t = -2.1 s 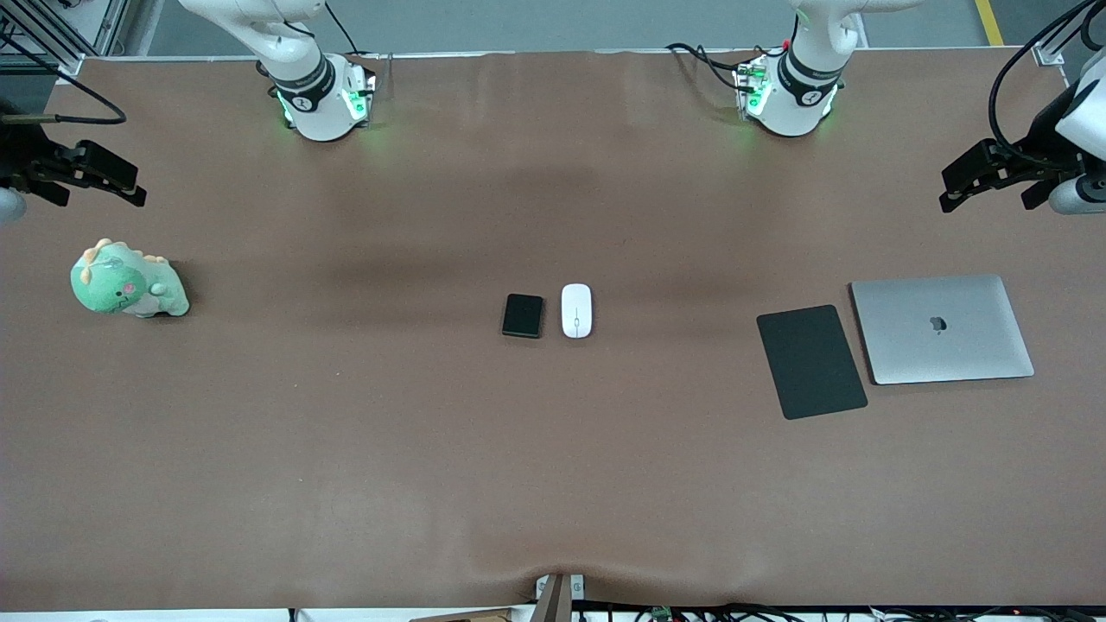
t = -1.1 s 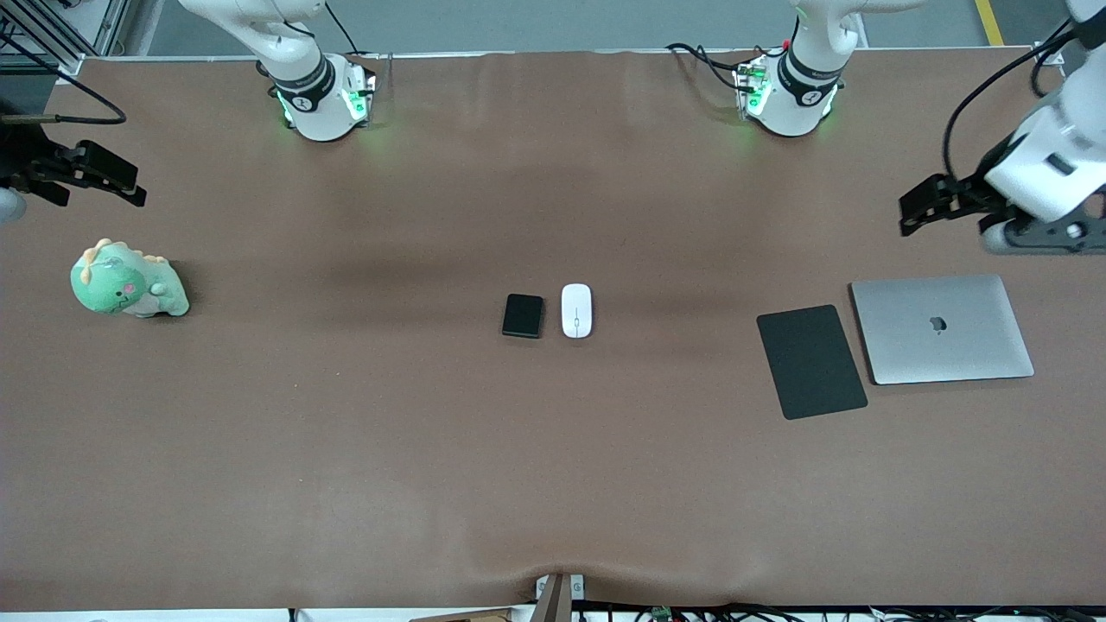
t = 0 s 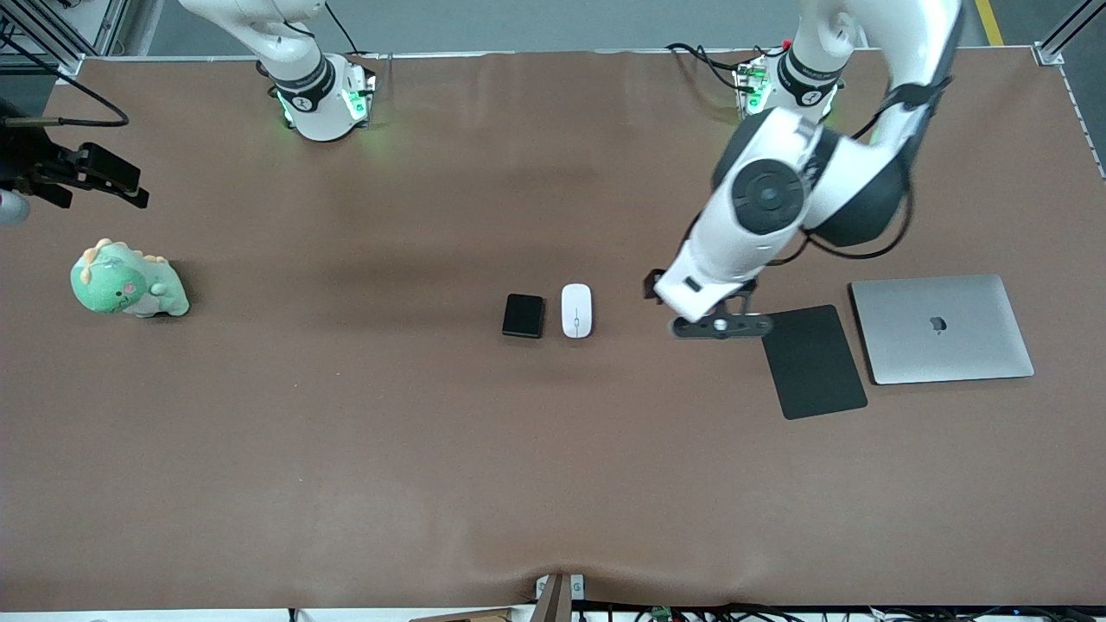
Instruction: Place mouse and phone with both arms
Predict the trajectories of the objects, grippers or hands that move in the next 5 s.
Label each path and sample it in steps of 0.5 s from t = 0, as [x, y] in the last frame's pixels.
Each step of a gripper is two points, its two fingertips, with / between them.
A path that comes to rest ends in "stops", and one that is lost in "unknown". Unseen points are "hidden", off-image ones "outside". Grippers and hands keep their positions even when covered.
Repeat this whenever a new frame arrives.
white computer mouse: [577, 309] [577, 309] hidden hidden hidden hidden hidden hidden hidden hidden [778, 341]
robot's left gripper: [660, 299]/[716, 297] [594, 308]/[644, 305] [568, 315]/[614, 311] [555, 309]/[599, 306] [557, 313]/[600, 310] [556, 311]/[596, 308] [558, 310]/[591, 307] [564, 315]/[592, 313] [608, 328]/[639, 322] [694, 348]/[727, 343] [761, 345]/[794, 342]
robot's right gripper: [74, 202]/[145, 202] [77, 202]/[148, 201] [78, 204]/[149, 203] [78, 204]/[148, 203] [78, 204]/[148, 203] [79, 205]/[150, 204] [100, 222]/[168, 220] [147, 247]/[212, 240] [218, 273]/[278, 264] [313, 286]/[372, 282] [394, 297]/[450, 293]

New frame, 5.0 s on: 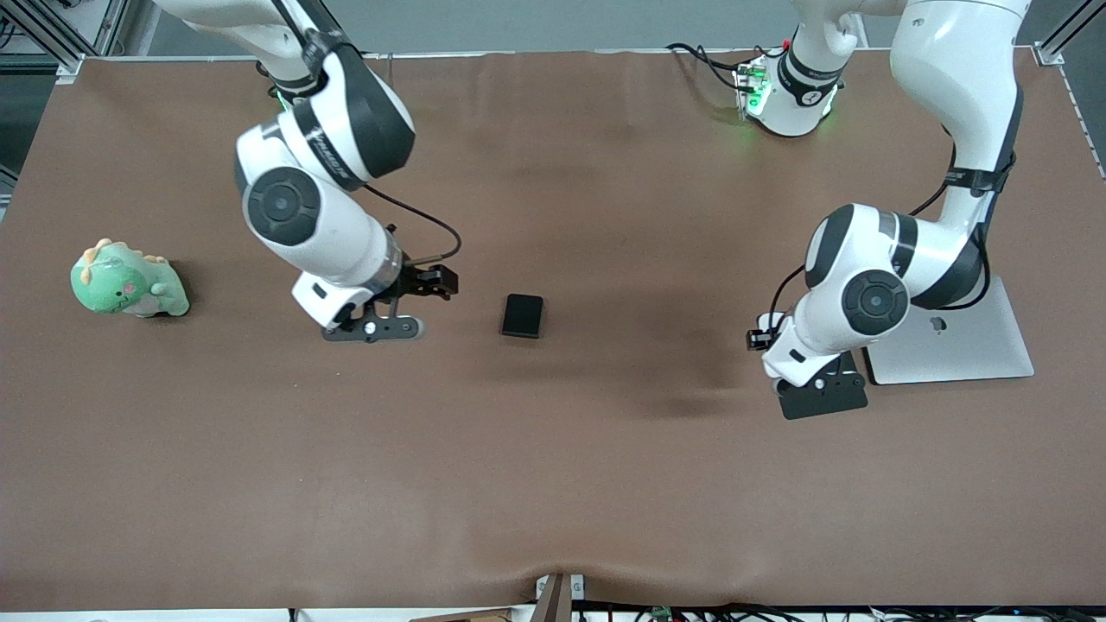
white computer mouse: [776, 340] [807, 350] [817, 359] stops
small black phone: [522, 314] [522, 314] [522, 314] [522, 314] [522, 314] [522, 314] [518, 321] [473, 335] [405, 349] [335, 343] [283, 328]
robot's left gripper: [758, 345]/[791, 342] [791, 352]/[822, 349] [806, 360]/[836, 358] [795, 363]/[825, 362] [795, 363]/[826, 362] [798, 363]/[833, 361] [793, 370]/[838, 369] [838, 349]/[894, 347] [889, 319]/[954, 314] [925, 266]/[998, 259] [945, 238]/[1024, 234]
robot's right gripper: [391, 297]/[447, 293] [442, 302]/[493, 297] [483, 312]/[529, 307] [497, 309]/[541, 306] [501, 315]/[544, 314] [507, 313]/[545, 314] [508, 317]/[545, 318] [460, 334]/[498, 342] [385, 341]/[423, 352] [315, 345]/[351, 353] [266, 325]/[302, 329]

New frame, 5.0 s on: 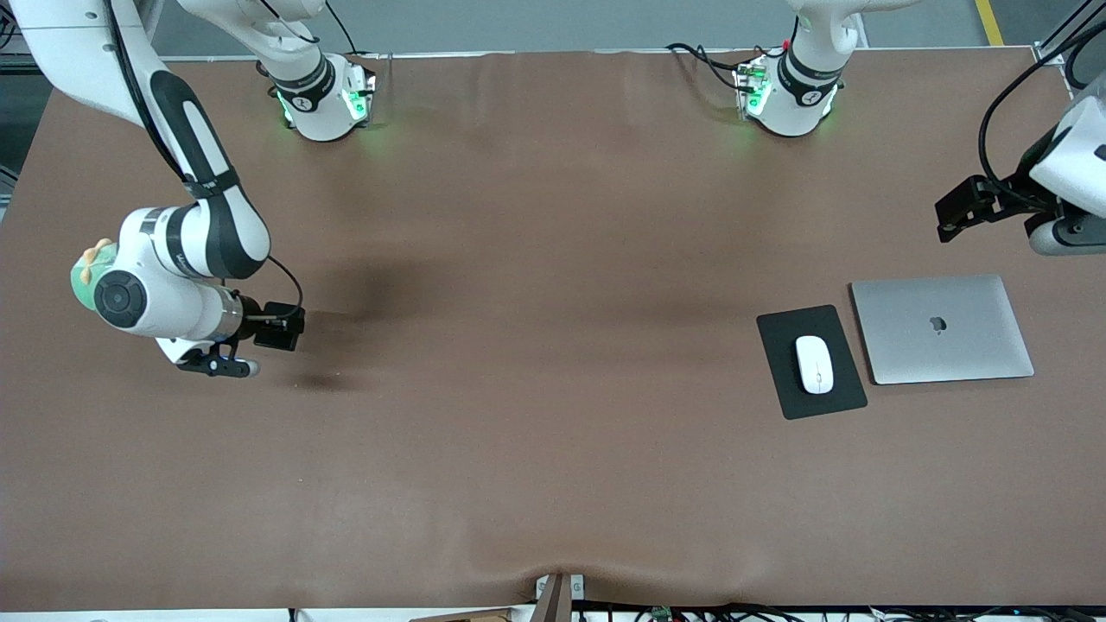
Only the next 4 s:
small black phone: [278, 327] [254, 308] [256, 299] stops
robot's left gripper: [944, 236]/[1024, 232] [949, 225]/[1030, 219] [931, 226]/[1006, 223] [929, 225]/[1005, 223] [929, 223]/[1004, 221] [930, 220]/[1005, 217] stops
robot's right gripper: [263, 323]/[299, 327] [239, 306]/[272, 307] [239, 297]/[272, 298] [234, 294]/[273, 296] [223, 294]/[264, 294] [176, 294]/[225, 290] [116, 296]/[172, 286] [52, 291]/[115, 272] [6, 247]/[83, 229]

